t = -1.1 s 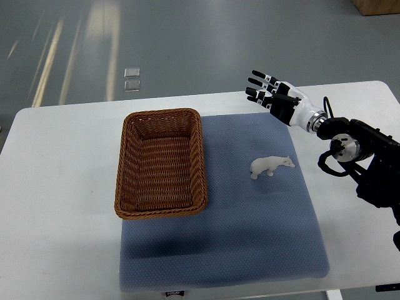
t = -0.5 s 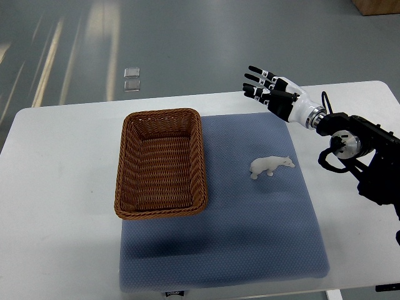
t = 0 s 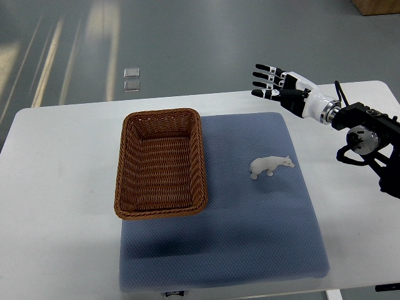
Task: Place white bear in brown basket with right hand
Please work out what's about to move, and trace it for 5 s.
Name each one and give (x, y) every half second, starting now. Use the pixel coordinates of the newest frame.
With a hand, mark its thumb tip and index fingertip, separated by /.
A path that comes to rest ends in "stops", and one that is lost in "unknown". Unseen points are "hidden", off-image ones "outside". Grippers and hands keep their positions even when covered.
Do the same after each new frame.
white toy bear: (271, 166) (271, 166) (271, 166) (271, 166) (271, 166) (271, 165) (269, 159) (237, 136) (166, 142) (159, 178) (159, 189)
right robot hand: (252, 93)/(252, 84) (247, 119)/(253, 104) (269, 164)/(243, 125) (271, 176)/(241, 142) (267, 174)/(244, 149) (265, 170)/(250, 158) (263, 165)/(249, 155) (232, 142)/(217, 133) (164, 145)/(148, 131) (187, 116)/(179, 57) (222, 111)/(227, 92)

